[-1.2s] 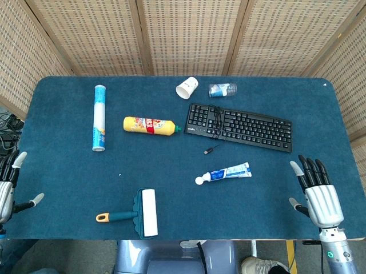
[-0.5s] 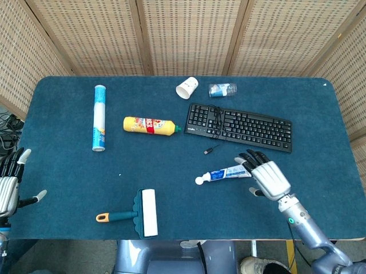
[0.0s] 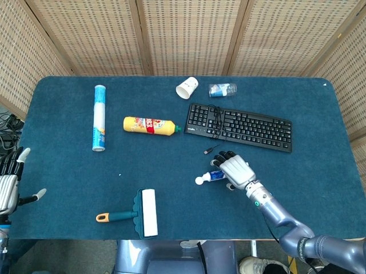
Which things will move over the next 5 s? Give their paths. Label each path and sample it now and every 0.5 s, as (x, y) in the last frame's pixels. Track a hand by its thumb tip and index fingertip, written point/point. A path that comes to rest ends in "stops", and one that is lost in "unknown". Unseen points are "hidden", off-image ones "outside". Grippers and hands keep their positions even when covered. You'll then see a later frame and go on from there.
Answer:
blue and white toothpaste tube: (225, 173) (225, 173) (226, 173) (224, 171) (220, 167) (209, 154) (194, 146) (184, 144) (180, 145) (178, 146) (182, 147)
left robot hand: (45, 190)/(29, 148) (47, 190)/(32, 149) (49, 190)/(34, 149) (52, 189)/(37, 147) (59, 185)/(45, 143) (84, 167)/(70, 123) (85, 125)/(105, 107) (91, 117)/(122, 105) (99, 118)/(132, 107) (107, 119)/(142, 108) (113, 120)/(147, 107)
right robot hand: (227, 185)/(212, 163) (229, 182)/(216, 163) (228, 180)/(218, 165) (225, 177)/(217, 164) (220, 172)/(213, 159) (209, 160)/(203, 143) (194, 151)/(187, 135) (183, 150)/(177, 133) (179, 151)/(174, 134) (177, 152)/(171, 135) (182, 152)/(174, 136)

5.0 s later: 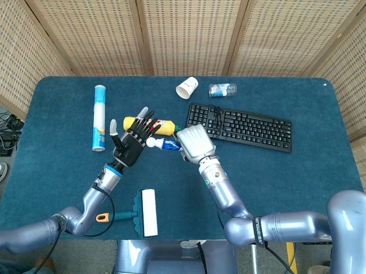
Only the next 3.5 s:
blue and white toothpaste tube: (182, 147) (182, 147) (182, 148) (183, 150) (183, 150) (200, 148) (214, 162) (211, 169)
left robot hand: (113, 120)/(147, 107) (129, 122)/(156, 105) (138, 119)/(159, 101) (151, 120)/(166, 102) (152, 120)/(166, 103) (130, 118)/(141, 96) (107, 143)/(95, 105) (88, 156)/(70, 115)
right robot hand: (182, 152)/(174, 136) (180, 154)/(172, 137) (179, 154)/(170, 136) (178, 155)/(169, 139) (178, 155)/(169, 139) (194, 154)/(186, 138) (207, 166)/(201, 151) (210, 179)/(197, 153)

